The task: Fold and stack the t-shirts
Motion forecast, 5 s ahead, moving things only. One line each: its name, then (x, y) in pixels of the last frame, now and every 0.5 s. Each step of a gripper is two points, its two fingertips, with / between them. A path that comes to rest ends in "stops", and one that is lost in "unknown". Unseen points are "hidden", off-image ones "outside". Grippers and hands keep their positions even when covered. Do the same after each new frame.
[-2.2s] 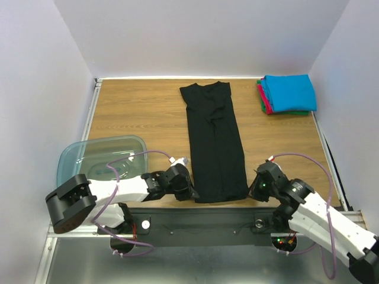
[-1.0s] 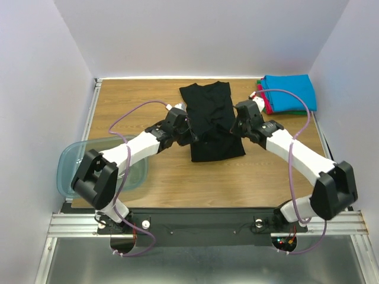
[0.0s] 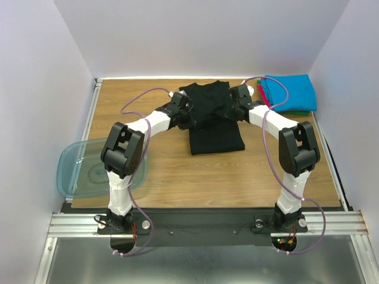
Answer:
black t-shirt: (211, 118) (211, 117) (211, 117) (211, 117) (211, 118) (211, 131) (212, 144) (212, 133) (210, 128) (206, 125) (206, 125)
robot's left gripper: (195, 125)/(195, 125) (189, 124)/(202, 120) (183, 138)/(198, 133) (190, 149)/(199, 146) (196, 148)/(196, 148) (200, 171)/(200, 171) (202, 169)/(202, 169) (192, 139)/(192, 139) (186, 123)/(186, 123) (174, 117)/(189, 110) (175, 125)/(191, 118)
robot's right gripper: (230, 115)/(230, 115) (226, 113)/(237, 117) (229, 125)/(246, 132) (237, 142)/(252, 149) (241, 146)/(243, 147) (246, 156)/(246, 156) (254, 149)/(254, 149) (247, 118)/(247, 118) (235, 103)/(235, 103) (221, 101)/(237, 107) (222, 113)/(238, 117)

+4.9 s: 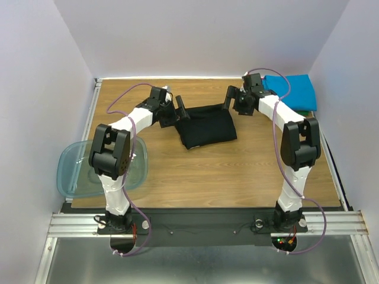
black t-shirt: (206, 125) (206, 125) (207, 122) (207, 125) (206, 124) (205, 124) (204, 122) (225, 112) (259, 93) (273, 80) (287, 73)
robot's left gripper: (175, 124)/(190, 117) (177, 125)/(189, 119) (184, 119)/(185, 119) (178, 123)/(190, 119) (166, 124)/(183, 119) (150, 156)/(166, 149) (147, 161)/(163, 152) (145, 162)/(161, 153) stops
robot's right gripper: (222, 109)/(238, 113) (219, 110)/(234, 114) (217, 105)/(231, 110) (217, 103)/(233, 107) (223, 116)/(239, 119) (219, 124)/(228, 125) (218, 124)/(221, 124) (243, 105)/(246, 105) (272, 82)/(275, 81) (285, 67)/(289, 66) (303, 66)/(307, 66)

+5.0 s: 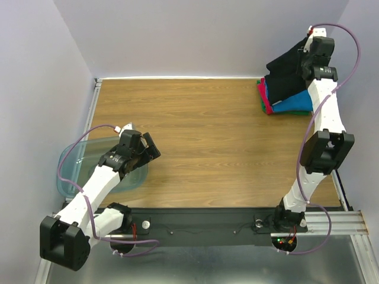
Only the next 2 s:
black t-shirt: (288, 73) (286, 83) (292, 92) stops
robot's left gripper: (142, 162)/(159, 153) (142, 162)/(159, 153) (142, 159)/(159, 150) (143, 148)/(160, 138) (144, 149)/(161, 140)
robot's right gripper: (303, 66)/(307, 66) (306, 74)/(313, 74) (296, 78)/(316, 81) (281, 106)/(299, 116) (268, 143)/(284, 152)

